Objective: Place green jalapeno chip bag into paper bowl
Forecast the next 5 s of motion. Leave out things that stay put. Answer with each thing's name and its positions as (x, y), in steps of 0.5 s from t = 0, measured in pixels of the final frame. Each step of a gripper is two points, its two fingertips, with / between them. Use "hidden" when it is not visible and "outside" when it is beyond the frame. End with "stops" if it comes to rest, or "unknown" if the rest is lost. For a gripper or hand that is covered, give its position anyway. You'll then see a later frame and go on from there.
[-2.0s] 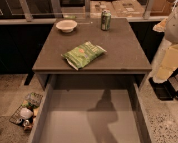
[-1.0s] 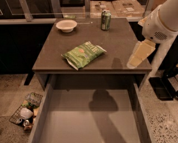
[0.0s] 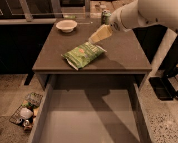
green jalapeno chip bag: (83, 55) (83, 55) (83, 55) (83, 55) (83, 55) (83, 56) (82, 56) (81, 54) (80, 53) stops
robot gripper with yellow fingers: (90, 41)/(111, 22) (88, 42)/(108, 24) (78, 46)/(97, 31) (74, 51)/(93, 35) (73, 56)/(90, 41) (74, 61)/(90, 47) (74, 62)/(88, 49) (75, 60)/(85, 51) (76, 58)/(82, 52) (76, 58)/(81, 53) (76, 58)/(80, 53)

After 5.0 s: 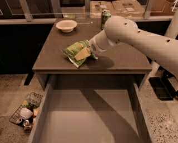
green jalapeno chip bag: (79, 53) (77, 45) (73, 35) (71, 22) (70, 17) (68, 17) (64, 16) (61, 14) (62, 14) (63, 15) (64, 16)
robot gripper with yellow fingers: (76, 58)/(80, 53) (75, 49)/(78, 44) (72, 39)/(76, 35) (70, 26)/(74, 22) (70, 21)/(73, 17) (68, 21)/(71, 17) (63, 20)/(66, 17) (61, 18)/(64, 15) (62, 19)/(65, 15) (63, 20)/(66, 17) (63, 20)/(66, 17)

